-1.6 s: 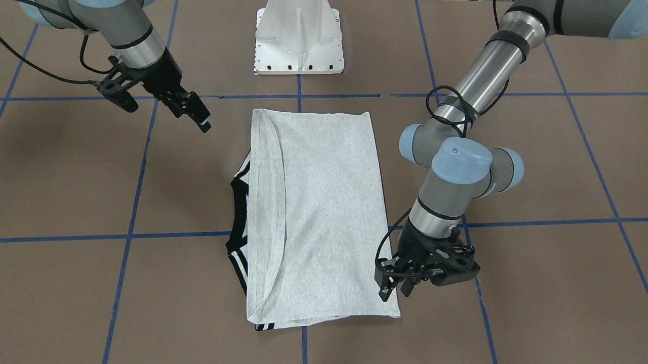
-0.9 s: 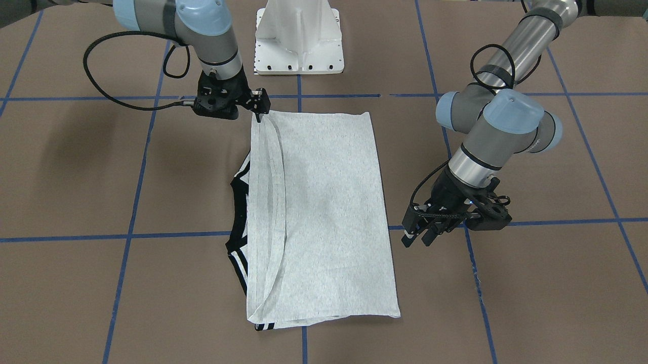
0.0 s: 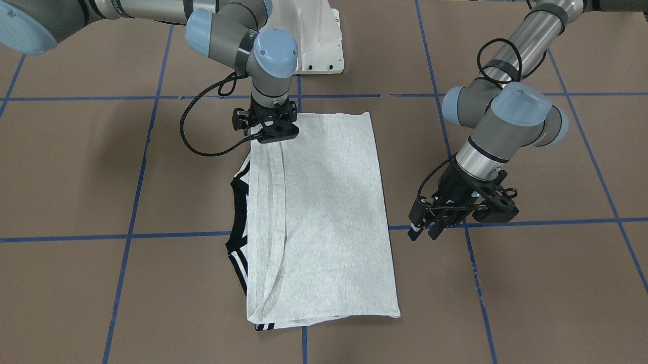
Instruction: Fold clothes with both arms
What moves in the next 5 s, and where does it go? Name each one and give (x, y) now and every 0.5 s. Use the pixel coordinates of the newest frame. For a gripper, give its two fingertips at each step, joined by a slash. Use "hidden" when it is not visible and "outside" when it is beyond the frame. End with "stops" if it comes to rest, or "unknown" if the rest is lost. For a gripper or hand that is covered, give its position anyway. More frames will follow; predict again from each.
robot's left gripper: (428, 242)/(409, 242) (430, 240)/(411, 240) (432, 236)/(413, 237) (433, 230)/(414, 229) (434, 215)/(416, 214) (437, 214)/(418, 214) stops
robot's right gripper: (279, 129)/(246, 134) (272, 130)/(240, 135) (225, 122)/(191, 126) (237, 124)/(202, 131) (271, 158)/(236, 165) (273, 183)/(238, 189) (246, 200)/(209, 205) (265, 204)/(228, 209) (283, 202)/(247, 206) (257, 205)/(221, 210) (246, 191)/(208, 196)

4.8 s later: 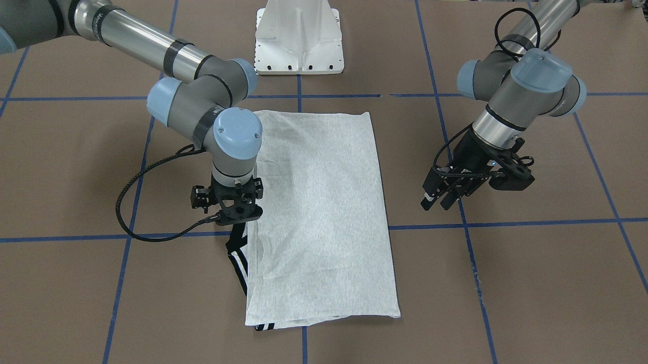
robot's left gripper: (440, 211)/(422, 211) (440, 211)/(422, 211) (441, 211)/(422, 211) (441, 211)/(422, 211) (441, 212)/(423, 212) (441, 212)/(423, 212) (442, 212)/(423, 212) (412, 184)/(396, 186) (369, 127)/(356, 130) (366, 116)/(353, 120) (362, 112)/(351, 116)
robot's right gripper: (240, 198)/(202, 204) (274, 170)/(238, 168) (290, 144)/(261, 133) (285, 134)/(261, 119) (281, 131)/(258, 116) (278, 130)/(259, 118) (271, 125)/(268, 124) (270, 119)/(267, 118) (265, 116)/(263, 114) stops

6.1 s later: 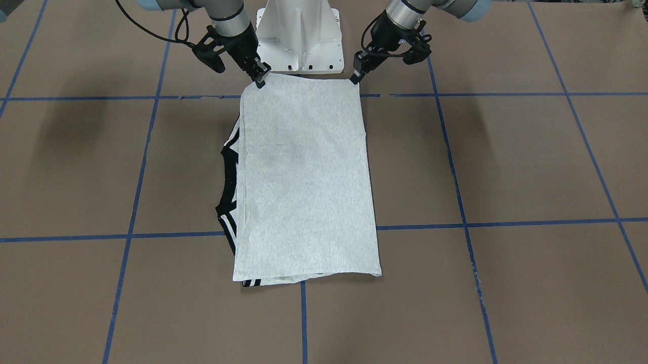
grey shirt with black stripes: (302, 181) (300, 184) (299, 186) (299, 205) (300, 219) stops
robot's left gripper: (352, 86)/(352, 86) (345, 82)/(345, 82) (348, 135)/(347, 135) (360, 182)/(359, 182) (367, 219)/(366, 219) (388, 268)/(380, 271) (420, 269)/(393, 274) (488, 232)/(457, 225) (575, 206)/(540, 191) (639, 167)/(596, 153) outside
robot's right gripper: (262, 88)/(260, 87) (258, 88)/(256, 87) (257, 145)/(256, 143) (263, 192)/(261, 190) (261, 225)/(258, 222) (248, 270)/(233, 255) (215, 287)/(186, 265) (101, 275)/(69, 260) outside outside outside

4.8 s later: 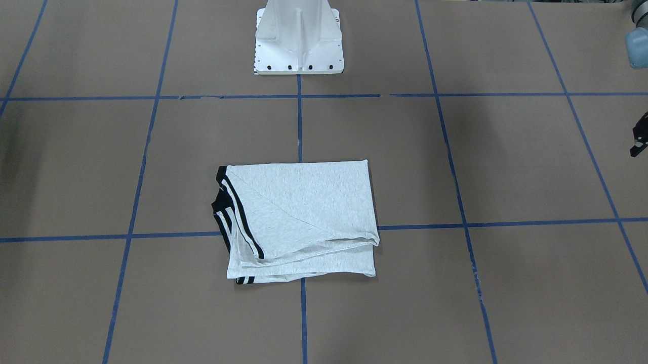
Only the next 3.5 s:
robot's left gripper: outside/(630, 160) outside outside outside stops

